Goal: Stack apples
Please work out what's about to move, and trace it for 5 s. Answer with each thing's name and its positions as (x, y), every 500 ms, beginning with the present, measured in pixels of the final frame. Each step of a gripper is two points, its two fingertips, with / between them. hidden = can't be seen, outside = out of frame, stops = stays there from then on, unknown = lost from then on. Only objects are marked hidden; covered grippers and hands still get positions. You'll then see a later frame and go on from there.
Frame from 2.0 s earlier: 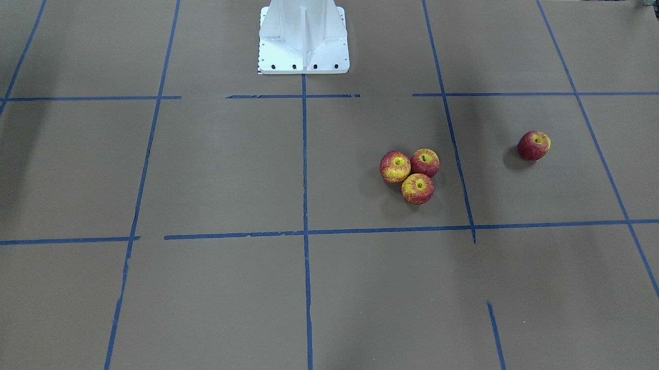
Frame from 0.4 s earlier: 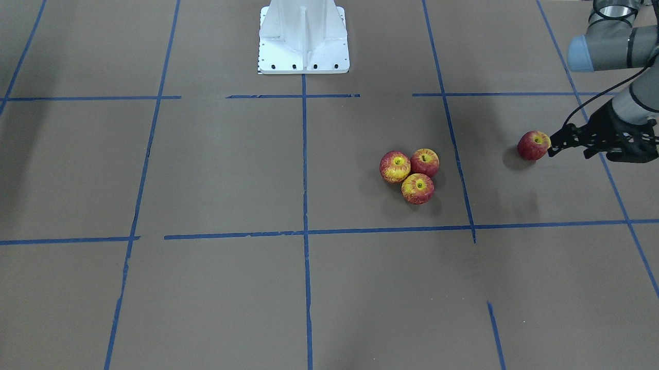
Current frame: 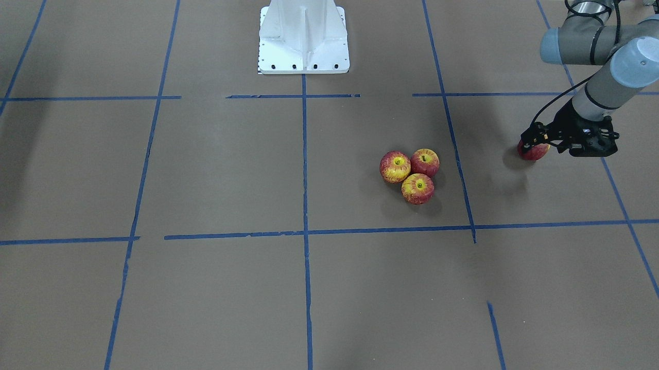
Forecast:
red apple: (533, 146) (533, 146) (533, 146) (533, 146) (532, 146) (502, 147) (472, 149) (442, 155) (422, 159) stops
robot's left gripper: (555, 152)/(522, 152) (551, 147)/(519, 148) (547, 145)/(515, 146) (545, 146)/(514, 146) (542, 147)/(515, 148) (523, 147)/(498, 146) (463, 152)/(438, 152) (428, 156)/(403, 158) (429, 162)/(403, 164) stops

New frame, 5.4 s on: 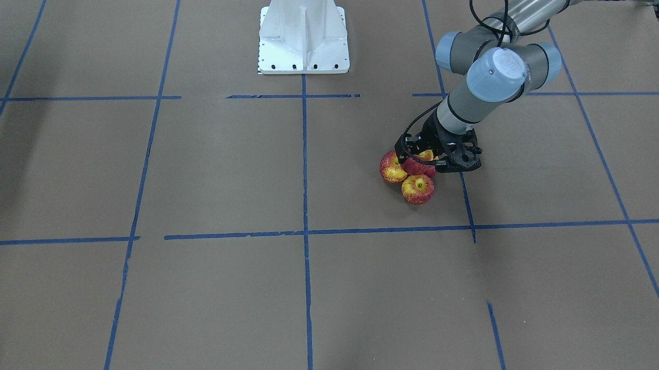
robot's left gripper: (423, 162)/(397, 163) (424, 162)/(398, 163) (430, 159)/(397, 161) (436, 159)/(402, 160) (493, 156)/(453, 156) (609, 150)/(564, 147) outside outside outside stops

